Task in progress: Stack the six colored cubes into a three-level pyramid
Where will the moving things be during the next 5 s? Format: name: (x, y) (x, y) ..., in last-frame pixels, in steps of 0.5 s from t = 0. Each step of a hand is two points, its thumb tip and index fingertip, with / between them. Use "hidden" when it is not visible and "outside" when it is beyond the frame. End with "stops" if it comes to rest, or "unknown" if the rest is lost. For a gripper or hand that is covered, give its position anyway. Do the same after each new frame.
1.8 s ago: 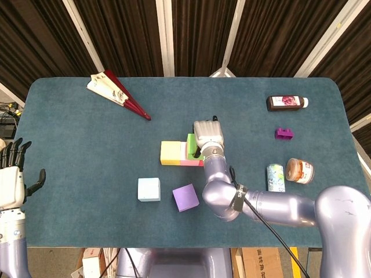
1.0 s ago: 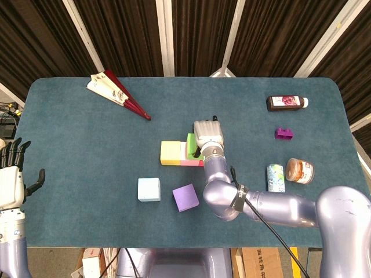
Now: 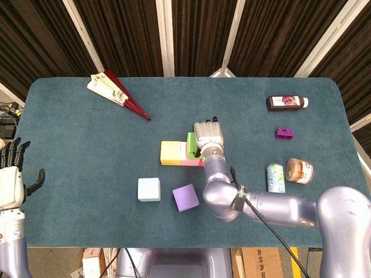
left robot hand: (42, 169)/(30, 141) (43, 170)/(30, 142) (42, 170)/(30, 142) (42, 169)/(30, 141) (41, 169)/(29, 142) (41, 170)/(28, 142) (41, 170)/(28, 142) (41, 170)/(29, 142) (42, 170)/(29, 142) (47, 171)/(34, 142) (61, 180)/(52, 148)
right robot hand: (196, 156)/(196, 131) (195, 158)/(194, 133) (195, 158)/(194, 133) (195, 158)/(194, 133) (195, 159)/(195, 133) (194, 158)/(194, 133) (195, 159)/(194, 133) (194, 160)/(194, 126) (194, 161)/(193, 122) (211, 161)/(213, 119) (266, 163)/(281, 118)

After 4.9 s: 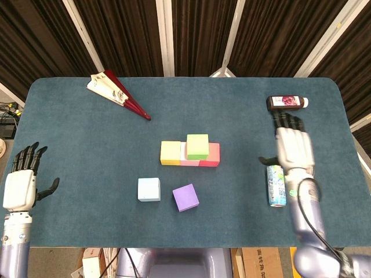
light blue cube: (149, 189) (149, 189) (149, 189) (149, 189) (149, 189) (149, 189) (149, 189) (149, 189) (149, 189) (146, 181) (139, 159)
left robot hand: (57, 178)/(46, 147) (77, 185)/(74, 150) (99, 193)/(102, 156) (120, 200)/(128, 164) (135, 202)/(143, 169) (142, 203)/(150, 171) (147, 202)/(155, 172) (147, 200)/(154, 173) (147, 199)/(152, 174) (143, 192)/(148, 166) (136, 170)/(143, 144)
right robot hand: (260, 158)/(275, 112) (292, 184)/(306, 142) (303, 197)/(317, 156) (302, 199)/(316, 159) (304, 198)/(318, 159) (305, 199)/(320, 159) (307, 199)/(323, 159) stops

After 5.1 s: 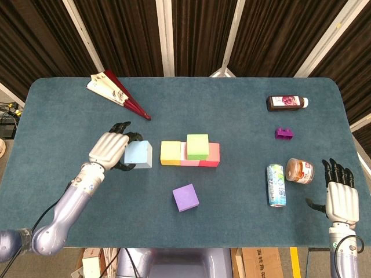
light blue cube: (138, 155) (147, 139) (152, 141) (160, 144) (170, 144) (174, 144) (174, 145) (175, 146) stops
left robot hand: (135, 165)/(142, 139) (145, 149)/(152, 123) (151, 150)/(158, 126) (158, 153)/(165, 129) (168, 153)/(174, 129) (172, 153)/(179, 130) (172, 153)/(179, 130) (173, 155)/(180, 131) stops
right robot hand: (307, 199)/(323, 160) (308, 197)/(326, 159) (310, 199)/(328, 160) (311, 199)/(330, 160) (312, 199)/(332, 161) (312, 199)/(332, 161) (313, 199)/(333, 161) (313, 199)/(333, 161) stops

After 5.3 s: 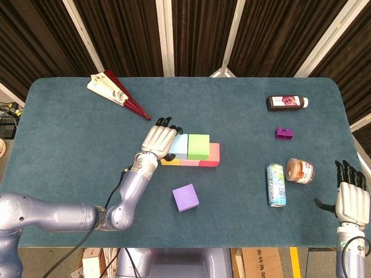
left robot hand: (175, 155)/(182, 133) (175, 155)/(182, 133) (174, 154)/(182, 131) (175, 155)/(183, 132) (176, 156)/(184, 133) (175, 156)/(184, 132) (175, 157)/(184, 131) (176, 157)/(187, 128) (152, 157)/(162, 123) (110, 160)/(115, 123) (67, 175)/(63, 140)
right robot hand: (315, 199)/(336, 161) (315, 199)/(337, 162) (315, 199)/(337, 162) (315, 199)/(336, 162) (315, 199)/(337, 162) (316, 200)/(337, 162) (316, 200)/(338, 162) (317, 200)/(338, 163) (309, 203)/(327, 163) (294, 207)/(303, 165) (267, 216)/(259, 172)

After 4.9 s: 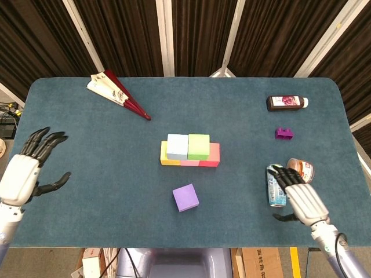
purple cube: (185, 197) (185, 197) (185, 197) (185, 197) (185, 197) (185, 197) (185, 198) (185, 198) (184, 197) (205, 193) (243, 179)
left robot hand: (70, 173)/(67, 137) (55, 184)/(44, 151) (44, 181)/(27, 150) (39, 177)/(19, 147) (39, 176)/(18, 145) (40, 175)/(18, 144) (39, 174)/(16, 144) stops
right robot hand: (274, 215)/(268, 170) (239, 220)/(224, 180) (224, 218)/(205, 180) (205, 217)/(184, 180) (201, 212)/(181, 180) (198, 210)/(181, 182) (194, 209)/(179, 184) (190, 208)/(177, 185) (188, 207)/(178, 184) (207, 204)/(200, 179) (244, 191)/(240, 165)

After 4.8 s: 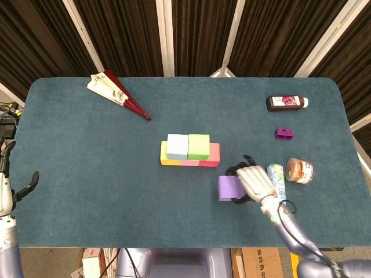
purple cube: (231, 188) (260, 166) (238, 138) (184, 137) (179, 139) (185, 137) stops
left robot hand: (37, 172)/(15, 141) (38, 174)/(19, 143) (34, 173)/(18, 142) (35, 171)/(19, 139) (40, 169)/(24, 137) (41, 165)/(21, 132) (37, 162)/(12, 130) stops
right robot hand: (232, 200)/(227, 174) (260, 179)/(259, 151) (237, 150)/(234, 121) (185, 148)/(180, 120) (180, 150)/(174, 123) (185, 147)/(181, 122) stops

